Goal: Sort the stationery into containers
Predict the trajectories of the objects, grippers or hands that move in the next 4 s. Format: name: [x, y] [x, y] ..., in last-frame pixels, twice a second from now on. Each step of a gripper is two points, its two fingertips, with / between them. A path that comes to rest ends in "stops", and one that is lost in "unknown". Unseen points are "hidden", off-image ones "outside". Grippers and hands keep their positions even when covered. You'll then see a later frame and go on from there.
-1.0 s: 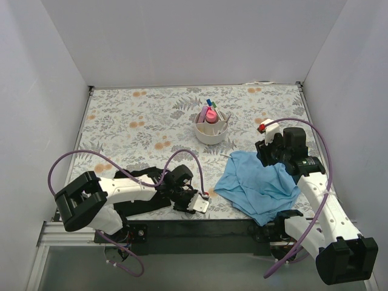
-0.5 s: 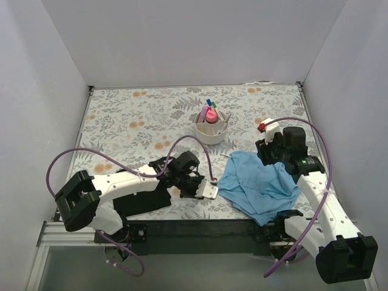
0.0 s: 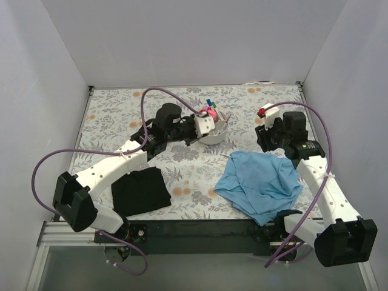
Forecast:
small tan eraser: hidden [204, 101] [208, 108] [210, 116] [209, 119] [209, 120] [206, 123] [203, 129] [202, 128]
robot's left gripper: [207, 129]/[208, 134] [203, 98]/[207, 101] [206, 106]/[210, 108] [208, 111]/[211, 113] [207, 115]/[210, 117] [205, 115]/[209, 116] [201, 118]/[208, 120] [189, 114]/[203, 116] [146, 103]/[164, 104]
robot's right gripper: [258, 141]/[266, 136] [259, 134]/[268, 128] [260, 138]/[268, 134] [259, 139]/[268, 134] [259, 139]/[267, 134] [258, 140]/[267, 135] [258, 140]/[266, 135] [257, 139]/[266, 134] [266, 129]/[287, 127]

